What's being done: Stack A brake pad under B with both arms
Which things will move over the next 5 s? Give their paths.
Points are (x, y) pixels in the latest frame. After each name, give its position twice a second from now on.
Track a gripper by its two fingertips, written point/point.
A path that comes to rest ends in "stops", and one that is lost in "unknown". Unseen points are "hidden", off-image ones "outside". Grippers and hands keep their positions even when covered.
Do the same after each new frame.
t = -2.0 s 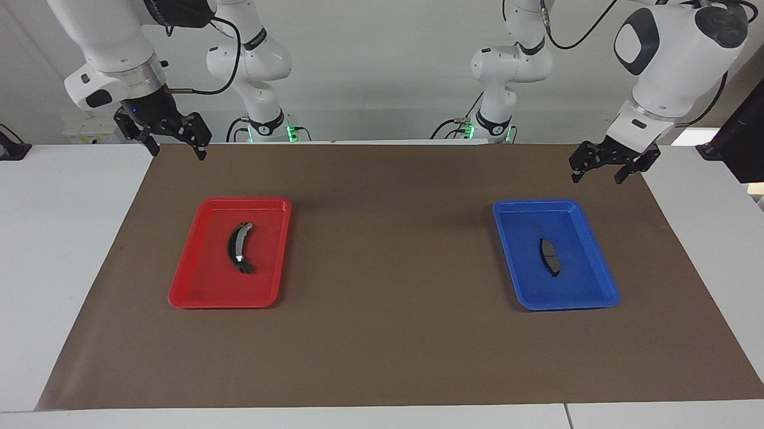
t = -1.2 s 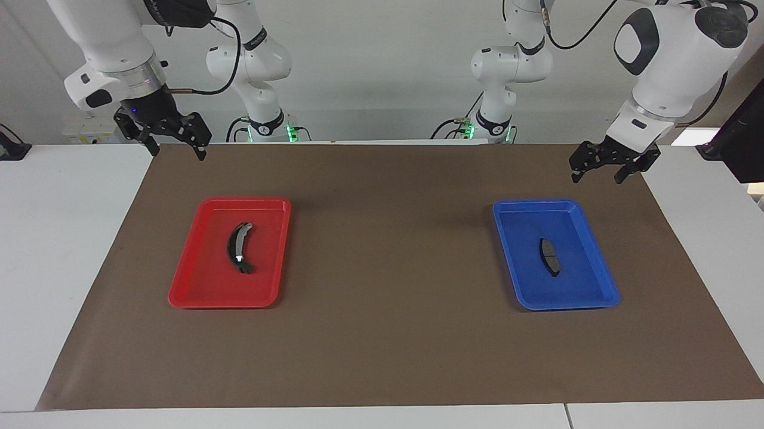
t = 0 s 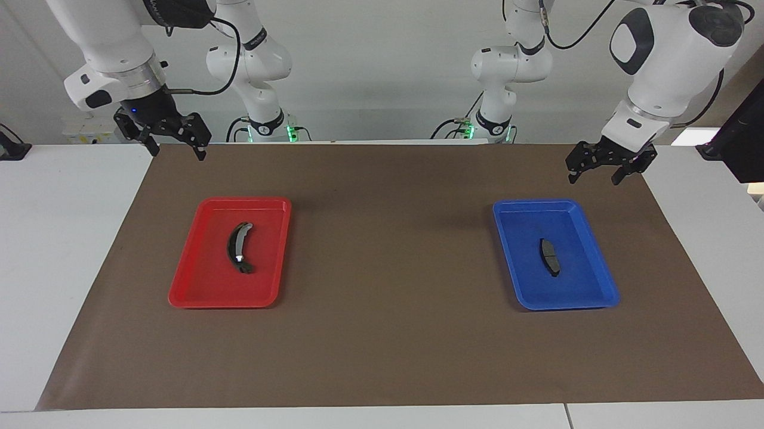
small dark brake pad: (549, 256) (549, 256) (549, 256) (549, 256) (549, 256) (551, 256) (542, 255) (438, 241) (411, 249) stops
robot's left gripper: (576, 179)/(617, 180) (564, 207)/(602, 207) (544, 241)/(578, 241) (537, 253)/(568, 253) (539, 257)/(569, 256) (546, 256)/(560, 256) (535, 254)/(550, 254) (430, 239)/(444, 239) (403, 249)/(416, 249) (401, 250)/(427, 250) (461, 244)/(495, 244)
robot's right gripper: (156, 152)/(199, 157) (156, 153)/(199, 157) (156, 153)/(199, 158) (156, 156)/(199, 160) (183, 197)/(222, 198) (207, 237)/(243, 232) (213, 246)/(247, 242) (217, 251)/(249, 246) (219, 251)/(248, 247) (228, 252)/(243, 250) (233, 242)/(248, 241)

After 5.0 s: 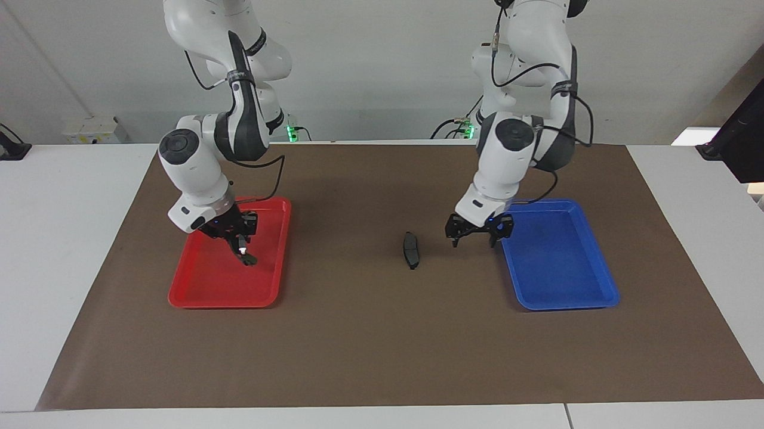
curved grey brake shoe: (242, 241) (317, 235) (377, 244) (402, 246) (410, 248) stops
robot's left gripper: (458, 245)/(492, 245) (551, 215)/(589, 220) (579, 172)/(619, 178) (577, 162)/(617, 169) (577, 164)/(617, 169) (578, 167)/(616, 167) (580, 169)/(619, 169) stops
robot's right gripper: (231, 242)/(247, 241) (302, 233)/(318, 232) (363, 244)/(379, 243) (387, 249)/(402, 248) (396, 251)/(411, 249) (395, 252)/(409, 251) (396, 252)/(410, 251) (396, 253)/(410, 252) (389, 252)/(417, 250) (351, 245)/(386, 247) (249, 229)/(287, 238)

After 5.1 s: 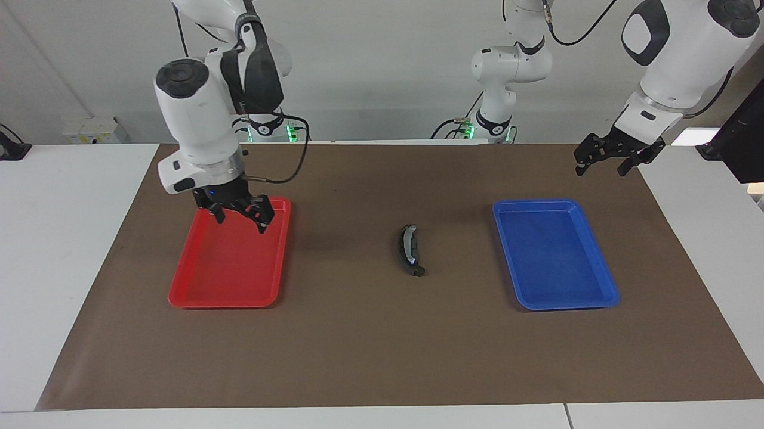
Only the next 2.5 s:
robot's right gripper: (223, 221)/(261, 231) (153, 175)/(194, 184) (135, 143)/(177, 150) (146, 143)/(189, 150) (153, 145)/(196, 150) (157, 147)/(200, 152)

